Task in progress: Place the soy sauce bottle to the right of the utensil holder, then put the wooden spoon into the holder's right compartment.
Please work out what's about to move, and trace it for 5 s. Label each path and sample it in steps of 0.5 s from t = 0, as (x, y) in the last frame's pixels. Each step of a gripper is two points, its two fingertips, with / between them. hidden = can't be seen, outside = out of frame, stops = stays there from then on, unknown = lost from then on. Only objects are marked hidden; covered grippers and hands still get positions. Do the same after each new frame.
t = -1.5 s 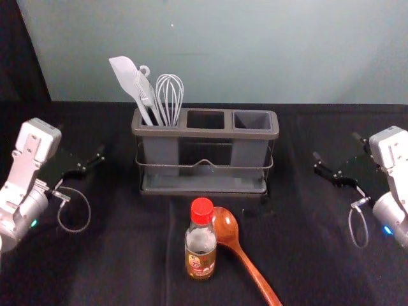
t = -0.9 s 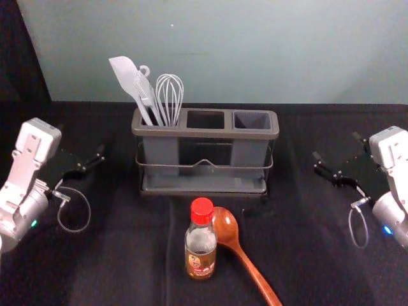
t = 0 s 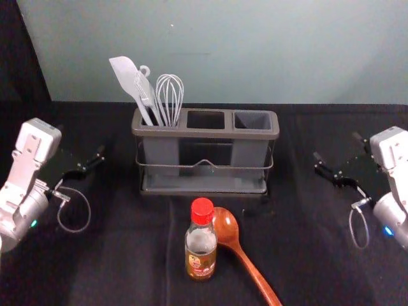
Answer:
soy sauce bottle with red cap: (201, 241) (201, 241) (201, 241) (201, 241) (201, 241) (201, 241) (201, 241) (201, 241) (201, 241) (198, 238) (226, 222)
robot's right gripper: (320, 156)/(357, 137) (322, 174)/(361, 155) (297, 200)/(334, 176) (258, 232)/(287, 196) (215, 243)/(240, 200) (191, 240)/(216, 196) (185, 231)/(210, 189) (185, 230)/(210, 189) (187, 220)/(202, 195) (190, 211)/(200, 196) (221, 194)/(232, 179)

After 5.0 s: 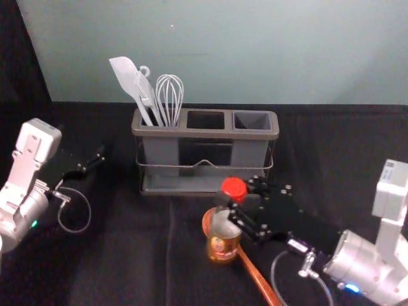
soy sauce bottle with red cap: (226, 222) (268, 195) (310, 167) (310, 157) (300, 151) (293, 150) (291, 150) (291, 150) (291, 151) stops
robot's right gripper: (221, 194)/(232, 179) (286, 170)/(298, 159) (321, 135)/(333, 125) (309, 123)/(322, 115) (301, 120)/(313, 113) (295, 119)/(307, 112) (294, 119)/(306, 113) (294, 119)/(306, 112) (294, 119)/(306, 113) (293, 121)/(305, 114) (292, 111)/(319, 95)

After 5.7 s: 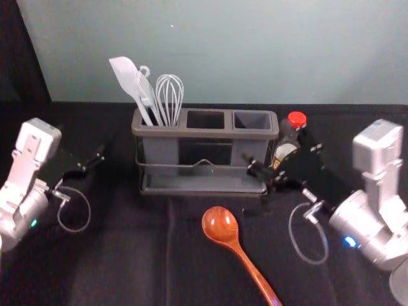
robot's right gripper: (247, 153)/(284, 126) (220, 192)/(257, 169) (214, 198)/(249, 175) (214, 198)/(249, 176) (206, 225)/(241, 202) (203, 232)/(237, 210) (201, 233)/(234, 211) (201, 234)/(235, 212) (201, 235)/(234, 213) (203, 234)/(231, 215) (204, 225)/(233, 205)

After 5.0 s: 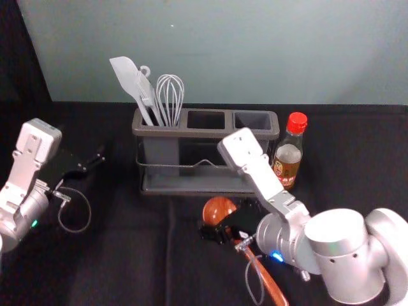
wooden spoon: (240, 244) (259, 218) (278, 191) (284, 169) (296, 155) (291, 147) (287, 138) (283, 120) (278, 88) (274, 56) (271, 65)
robot's right gripper: (204, 225)/(233, 205) (223, 197)/(255, 174) (238, 165)/(276, 140) (245, 146)/(289, 114) (260, 140)/(310, 106) (260, 140)/(309, 106) (259, 138)/(308, 104) (233, 98)/(275, 62) (234, 61)/(272, 24) (254, 35)/(293, 6) (259, 37)/(297, 16)

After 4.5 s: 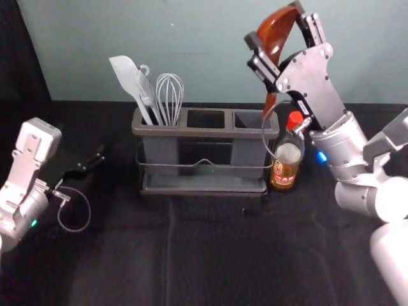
wooden spoon: (274, 56) (271, 65) (268, 74) (263, 85) (259, 91) (254, 97) (247, 119) (242, 132) stops
robot's right gripper: (254, 35)/(293, 6) (259, 37)/(297, 16) (255, 49)/(292, 30) (251, 61)/(287, 43) (244, 68)/(280, 49) (240, 70)/(275, 51) (238, 82)/(278, 61) (241, 74)/(283, 52) (258, 39)/(307, 14) (289, 28)/(338, 3) (324, 56)/(370, 37)

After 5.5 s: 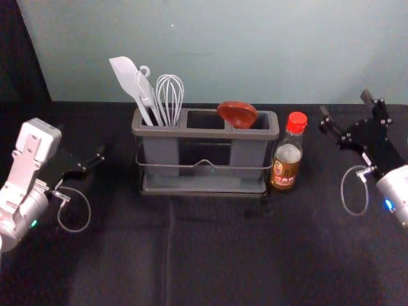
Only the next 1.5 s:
robot's right gripper: (325, 110)/(365, 95) (322, 130)/(361, 114) stops

